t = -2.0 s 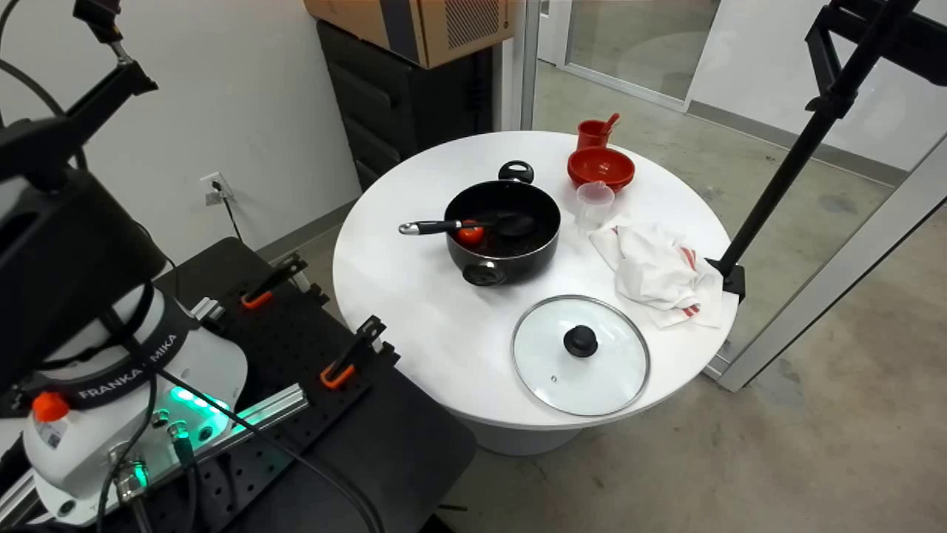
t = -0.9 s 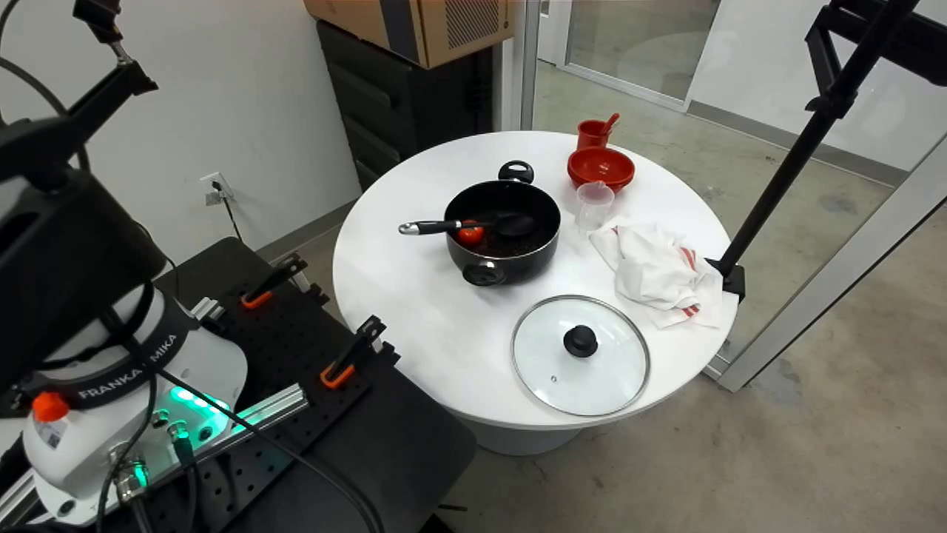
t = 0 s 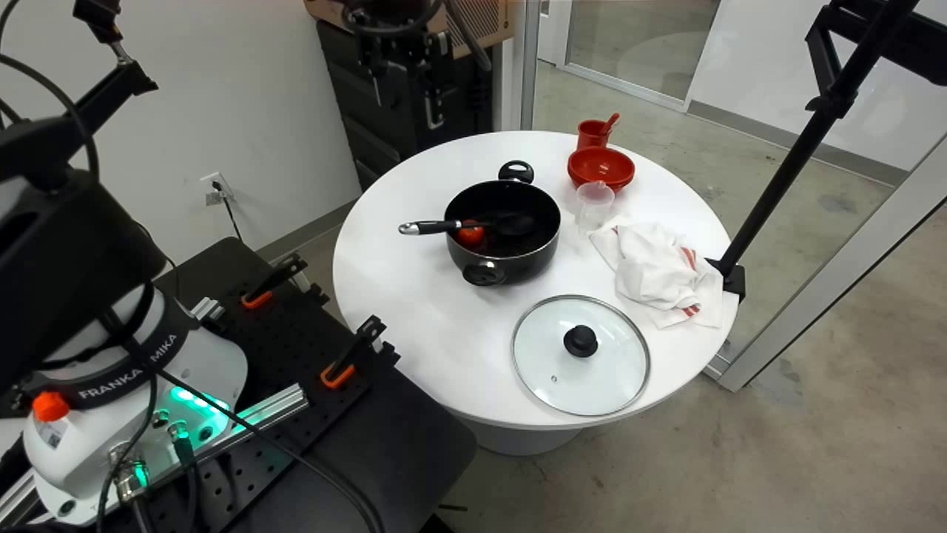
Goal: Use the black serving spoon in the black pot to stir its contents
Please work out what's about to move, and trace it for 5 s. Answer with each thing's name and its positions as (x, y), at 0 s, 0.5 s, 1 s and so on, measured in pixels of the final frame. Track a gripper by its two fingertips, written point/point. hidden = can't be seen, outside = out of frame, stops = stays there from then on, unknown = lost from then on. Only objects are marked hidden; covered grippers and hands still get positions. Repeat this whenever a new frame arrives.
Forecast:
gripper: (438, 123)/(393, 106) (423, 172)/(381, 154) (401, 182)/(358, 168) (405, 190)/(363, 175) (405, 208)/(365, 192) (424, 213)/(387, 198) (427, 227)/(392, 214) (436, 232)/(404, 219) (444, 238)/(415, 226) (438, 242)/(425, 236) (431, 240)/(430, 240)

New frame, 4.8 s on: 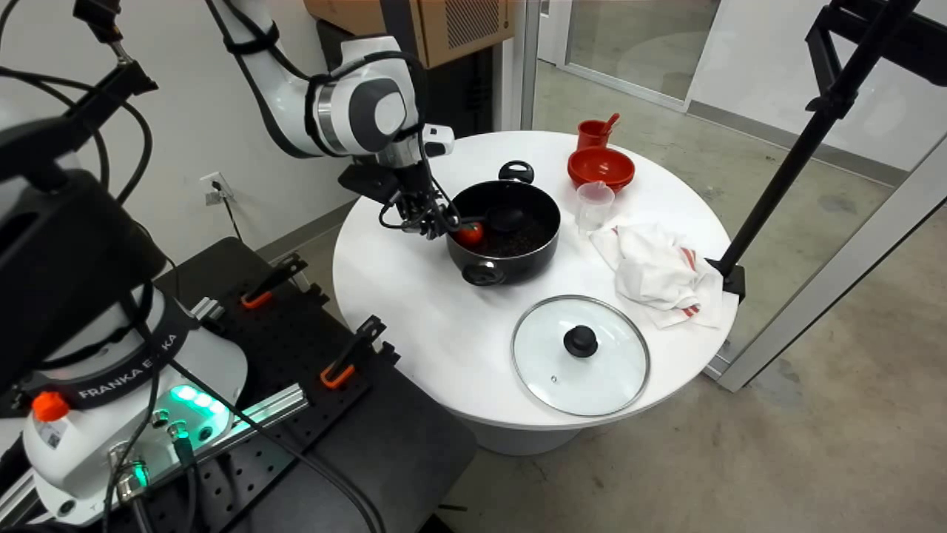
black serving spoon: (466, 222) (465, 219) (465, 220) (465, 222) (454, 220) (434, 217) (413, 214) (414, 213) (429, 212) (444, 212) (457, 206)
black pot: (503, 230) (503, 230) (503, 230) (503, 230) (499, 231) (491, 234) (483, 237) stops
red toy tomato: (469, 232) (469, 232) (469, 232) (469, 232) (469, 240) (470, 254) (470, 268) (478, 273) (491, 270) (504, 268) (502, 269)
gripper: (435, 242)/(428, 239) (430, 239)/(427, 237) (440, 241)/(420, 232) (436, 237)/(426, 232) (430, 232)/(421, 227) (399, 227)/(389, 222) (379, 208)/(369, 203) (381, 188)/(372, 182) (408, 200)/(400, 194) (427, 194)/(419, 188) (436, 187)/(427, 181)

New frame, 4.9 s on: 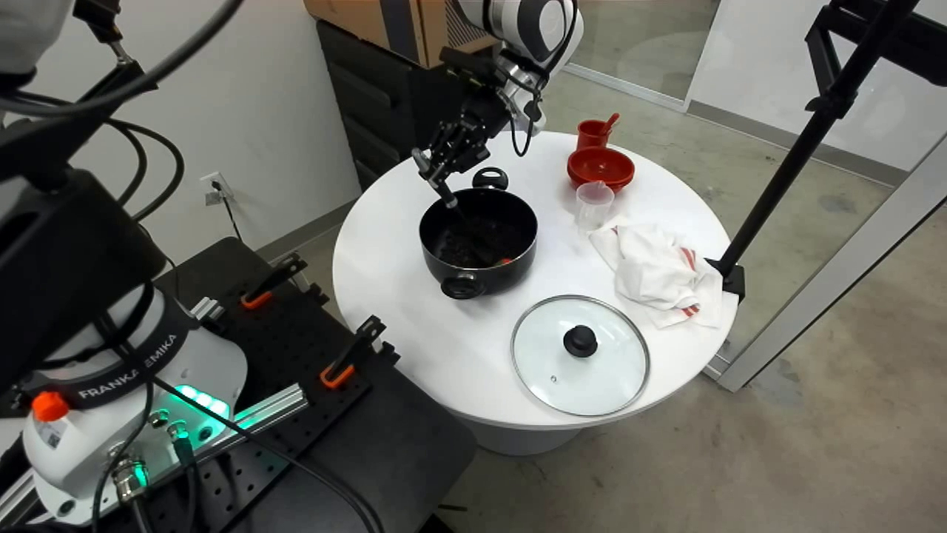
black serving spoon: (453, 207) (466, 201) (460, 198) (446, 194) (431, 190) (431, 188) (460, 192) (457, 219) (450, 222) (468, 205) (473, 212)
red toy tomato: (505, 268) (494, 271) (494, 271) (494, 271) (494, 271) (494, 271) (494, 271) (460, 270) stops
gripper: (433, 188)/(425, 182) (443, 184)/(435, 177) (435, 179)/(426, 173) (405, 183)/(394, 177) (395, 179)/(382, 172) (415, 160)/(403, 150) (435, 170)/(425, 160) (434, 199)/(426, 190) (430, 205)/(421, 195) (445, 186)/(437, 177) (449, 195)/(441, 187)

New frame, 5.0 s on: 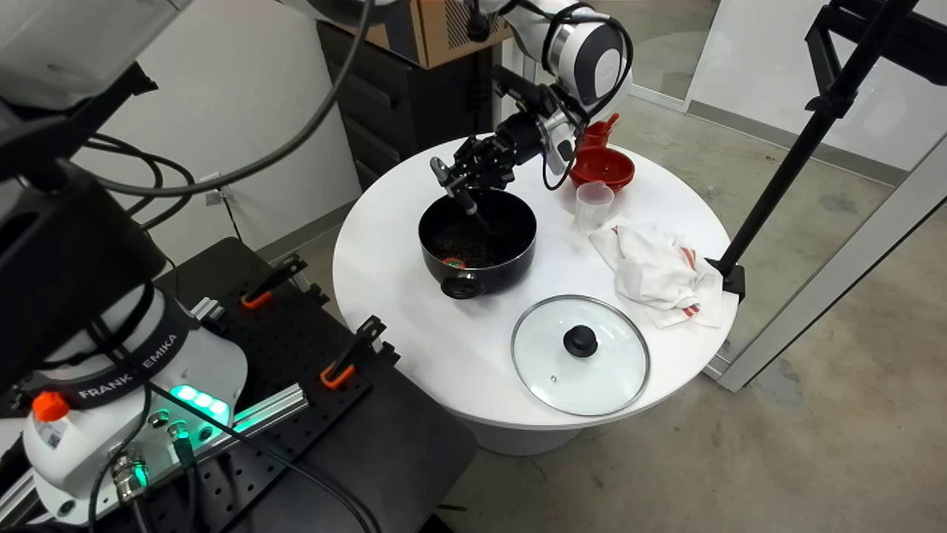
black serving spoon: (473, 212) (465, 211) (457, 210) (439, 207) (420, 203) (426, 185) (442, 196) (442, 215) (438, 228) (430, 236) (416, 227)
gripper: (449, 195)/(441, 187) (436, 209)/(429, 202) (428, 207)/(421, 199) (400, 203)/(391, 196) (383, 192)/(373, 185) (387, 161)/(376, 152) (405, 174)/(396, 164) (397, 194)/(389, 184) (394, 217)/(385, 208) (387, 225)/(375, 218) (375, 218)/(362, 211)

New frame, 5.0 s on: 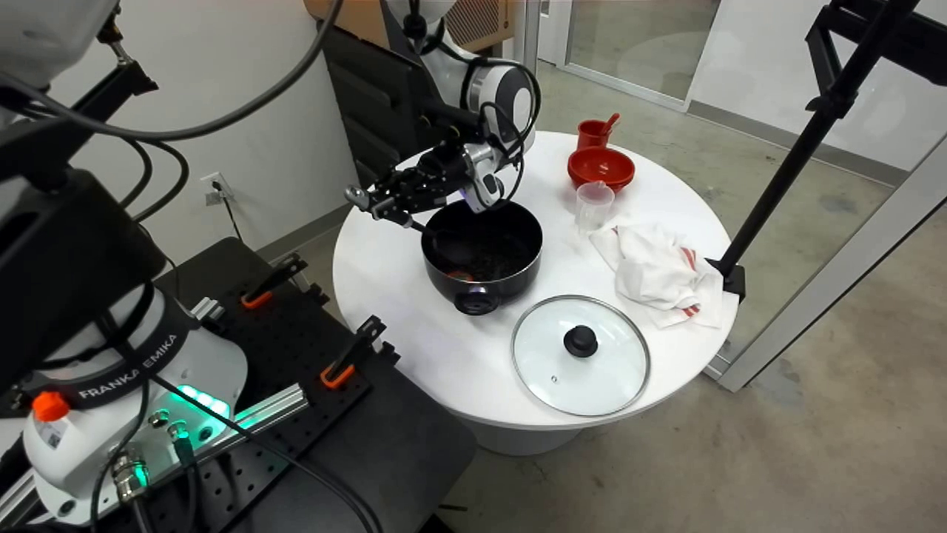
black serving spoon: (416, 227) (430, 236) (449, 227) (468, 215) (462, 213) (443, 216) (418, 223) (408, 215) (417, 218) (432, 225) (453, 236)
gripper: (375, 218)/(362, 211) (385, 226)/(377, 219) (395, 235)/(388, 228) (422, 208)/(417, 200) (421, 202)/(416, 193) (401, 217)/(395, 210) (377, 230)/(366, 223) (373, 200)/(360, 192) (386, 199)/(375, 189) (404, 204)/(397, 193) (432, 251)/(425, 239)

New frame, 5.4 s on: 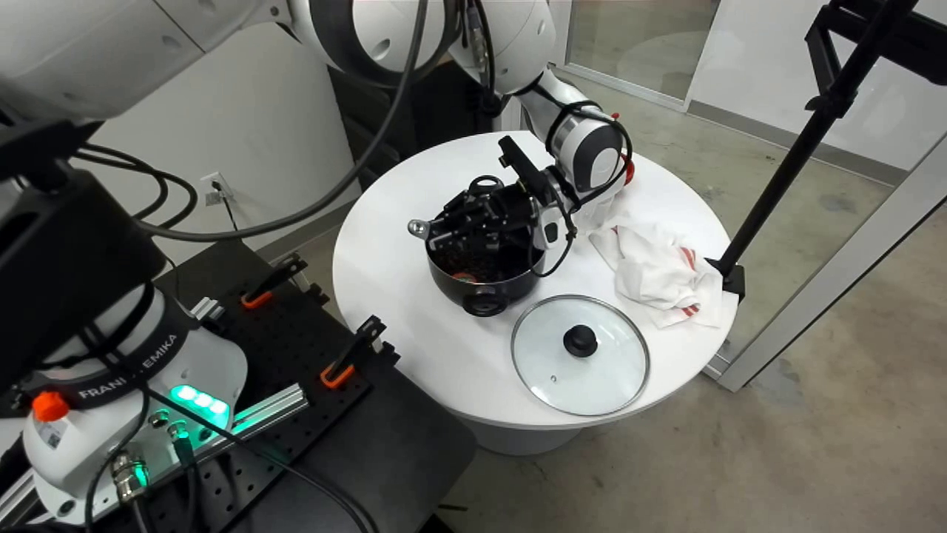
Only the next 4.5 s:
black serving spoon: (471, 246) (448, 229) (433, 225) (431, 217) (442, 219) (465, 214) (469, 206) (443, 206) (422, 208) (428, 205)
gripper: (431, 249)/(425, 237) (404, 228)/(396, 217) (384, 221)/(376, 210) (398, 208)/(391, 196) (418, 209)/(413, 196) (440, 200)/(437, 186) (434, 194)/(430, 182) (400, 197)/(394, 186) (382, 199)/(374, 187) (392, 177)/(385, 163)

